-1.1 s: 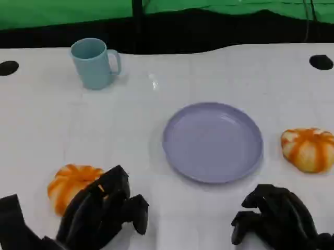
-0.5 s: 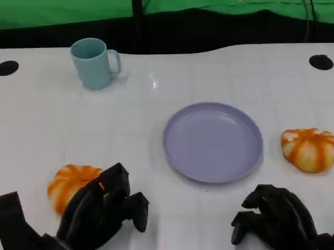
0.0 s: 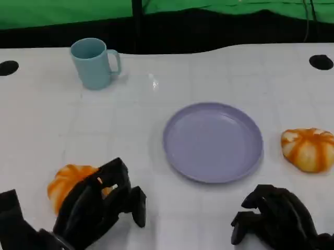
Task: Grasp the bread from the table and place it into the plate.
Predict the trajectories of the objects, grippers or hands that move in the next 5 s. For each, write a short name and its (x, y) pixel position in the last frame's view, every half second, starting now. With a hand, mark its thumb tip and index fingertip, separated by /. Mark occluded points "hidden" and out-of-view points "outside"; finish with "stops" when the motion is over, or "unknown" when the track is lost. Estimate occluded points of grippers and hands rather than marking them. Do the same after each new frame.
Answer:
orange-striped bread bun: (79, 191) (79, 191) (79, 191) (79, 190) (79, 185) (84, 173) (94, 164) (104, 155) (125, 128) (166, 115) (206, 117)
left black robot hand: (141, 227)/(130, 195) (123, 208)/(133, 165) (97, 207)/(117, 150) (78, 210)/(102, 158) (76, 202)/(96, 167) (86, 192)/(97, 160) (99, 186)/(106, 152) (112, 179)/(114, 145) (128, 152)/(133, 119) (168, 141)/(170, 108) (204, 141)/(210, 109)

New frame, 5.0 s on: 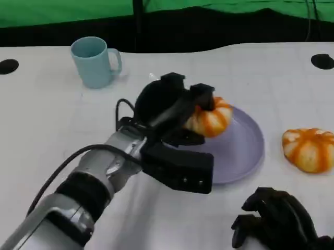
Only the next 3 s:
orange-striped bread bun: (206, 117) (213, 127) (205, 140) (200, 149) stops
left black robot hand: (204, 141)/(210, 109) (210, 147)/(221, 117) (203, 150)/(221, 114) (199, 148)/(220, 107) (193, 154)/(210, 115) (177, 173)/(185, 139) (155, 201)/(151, 173)

